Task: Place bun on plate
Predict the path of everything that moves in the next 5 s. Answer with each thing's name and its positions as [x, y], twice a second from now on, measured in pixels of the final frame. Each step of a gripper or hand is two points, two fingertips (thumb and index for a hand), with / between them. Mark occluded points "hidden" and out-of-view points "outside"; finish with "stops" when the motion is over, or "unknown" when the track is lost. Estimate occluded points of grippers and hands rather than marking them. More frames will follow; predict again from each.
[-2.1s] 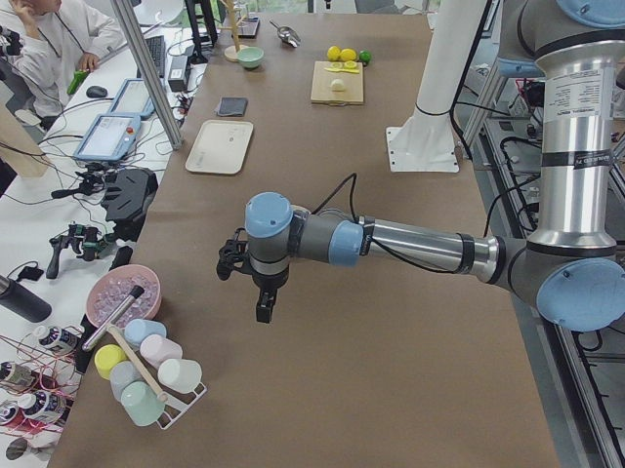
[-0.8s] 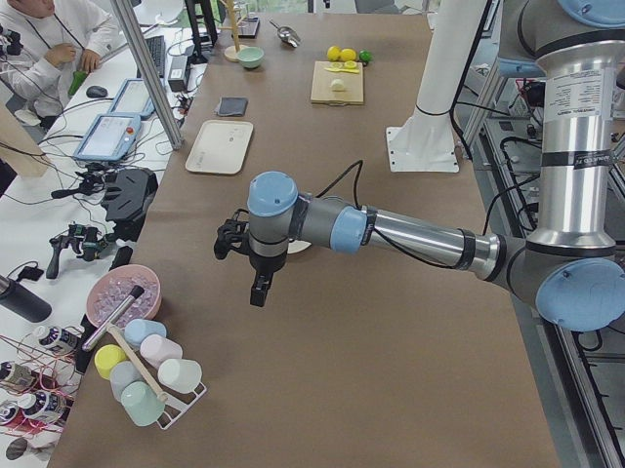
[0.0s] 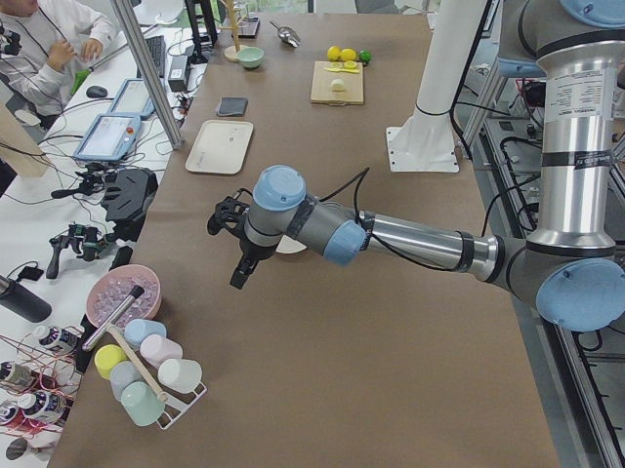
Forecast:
round cream plate: [288, 232] [288, 232] [288, 232] [289, 230] [290, 228] [290, 225] [286, 212] [278, 184] [289, 166] [306, 153] [314, 145]
hand on the left: [67, 44]/[73, 48] [66, 38]/[71, 41] [64, 33]/[69, 34] [62, 22]/[67, 21] [60, 12]/[65, 9] [59, 4]/[63, 0] stops
robot's left gripper: [239, 284]/[257, 255] [235, 264]/[255, 238] [260, 245]/[272, 220] [272, 251]/[281, 227] [276, 254]/[284, 235] [278, 251]/[280, 245] [276, 245]/[277, 244] [268, 214]/[268, 213] [280, 181]/[280, 180] [302, 165]/[302, 164] [313, 163]/[313, 162]
robot's right gripper: outside outside [304, 14]/[304, 7] [302, 31]/[302, 24] stops

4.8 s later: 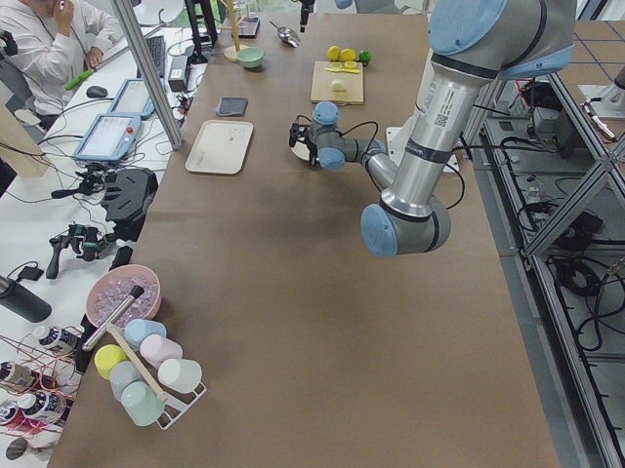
small pale bun: [338, 85] [338, 85] [338, 85] [338, 85] [338, 85] [338, 85] [338, 85] [338, 85] [334, 90] [330, 96] [326, 108]
robot's left gripper: [310, 163]/[311, 162] [313, 162]/[314, 161] [308, 166]/[312, 149] [290, 176]/[296, 156] [265, 206]/[271, 182] [256, 242]/[263, 216] stops
robot's right gripper: [302, 34]/[302, 27] [302, 34]/[302, 27] [300, 33]/[300, 26] [300, 43]/[301, 36] [310, 56]/[313, 48] [324, 77]/[327, 67] [334, 88]/[336, 78] [338, 90]/[339, 80] [338, 93]/[338, 85] [334, 96]/[334, 93] [322, 115]/[322, 111]

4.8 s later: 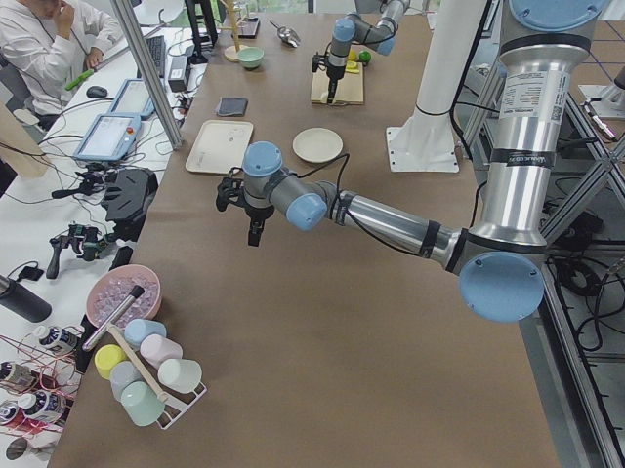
small pale bun: [328, 98] [324, 118] [319, 137] [319, 143] stops
hand on the left: [61, 7]/[63, 2] [60, 6]/[63, 1] [59, 6]/[62, 0] [71, 16]/[75, 12] [87, 28]/[92, 29] [100, 38]/[106, 41] stops
robot's left gripper: [255, 244]/[261, 217] [254, 255]/[260, 227] [256, 283]/[262, 254] [258, 289]/[263, 260] [257, 292]/[263, 262] [259, 326]/[266, 292] [268, 352]/[275, 317] [270, 342]/[277, 306] stops
robot's right gripper: [328, 104]/[328, 101] [316, 125]/[317, 121] [315, 144]/[316, 139] [323, 153]/[324, 144] [319, 149]/[321, 135] [297, 117]/[300, 105] [290, 68]/[290, 57] [309, 22]/[307, 12] [330, 5]/outside stops

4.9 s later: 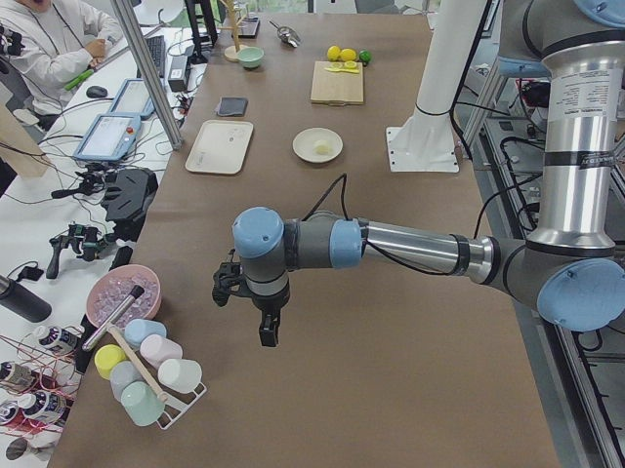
hand on the left: [101, 41]/[106, 44] [95, 45]/[102, 50] [90, 50]/[98, 56] [85, 60]/[92, 66] [80, 73]/[86, 77] [76, 83]/[82, 86] stops

